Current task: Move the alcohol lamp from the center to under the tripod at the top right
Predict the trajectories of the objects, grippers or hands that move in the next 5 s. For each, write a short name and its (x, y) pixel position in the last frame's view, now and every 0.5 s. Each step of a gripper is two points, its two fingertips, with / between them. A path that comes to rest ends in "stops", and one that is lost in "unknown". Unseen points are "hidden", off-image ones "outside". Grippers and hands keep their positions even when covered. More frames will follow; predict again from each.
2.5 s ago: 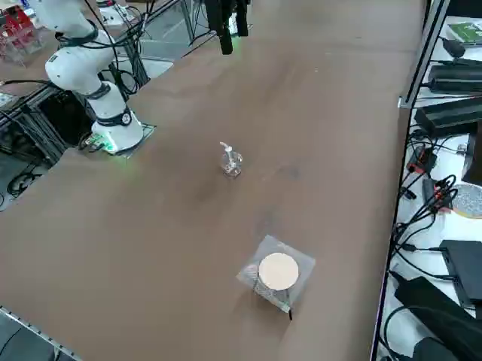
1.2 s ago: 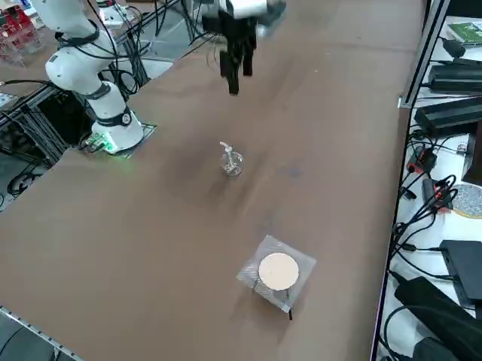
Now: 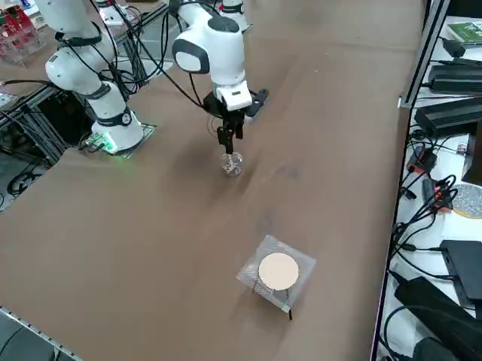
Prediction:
glass alcohol lamp: (231, 162) (231, 162) (231, 162) (232, 162) (232, 163) (233, 164) (232, 198) (243, 220) (254, 235) (252, 243) (252, 244)
gripper: (229, 153)/(239, 139) (227, 159)/(236, 146) (227, 161)/(233, 152) (228, 160)/(232, 154) (227, 158)/(231, 153) (230, 159)/(234, 154) (228, 190)/(234, 184) (238, 221)/(245, 215) (252, 235)/(259, 228) (250, 241)/(257, 235) (247, 244)/(259, 233)

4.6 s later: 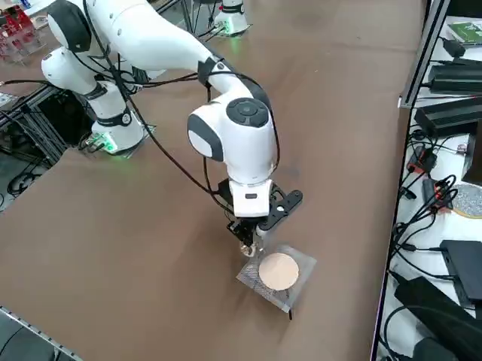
glass alcohol lamp: (252, 244) (252, 244) (252, 244) (252, 244) (252, 244) (252, 244) (252, 245) (254, 248) (257, 251) (259, 255) (263, 260)
gripper: (250, 242)/(257, 235) (245, 245)/(261, 231) (237, 228)/(261, 207) (228, 214)/(247, 198) (230, 219)/(236, 214) (236, 230)/(237, 229) (238, 236)/(239, 236) (243, 241)/(243, 241) (247, 245)/(247, 245) (250, 250)/(250, 250) (252, 256)/(253, 256)

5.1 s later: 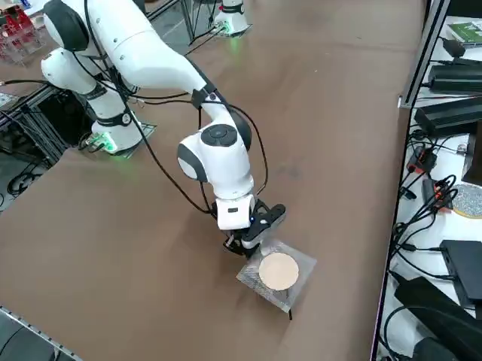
glass alcohol lamp: (264, 262) (267, 266) (270, 270) (272, 273) stops
gripper: (253, 257)/(254, 257) (261, 262)/(261, 262) (263, 268)/(263, 268) (263, 274)/(263, 273) (264, 275)/(264, 275) (263, 275)/(266, 274) (248, 247)/(255, 243) (224, 182)/(234, 176) (216, 113)/(237, 99) (205, 74)/(227, 57) (211, 43)/(229, 28)

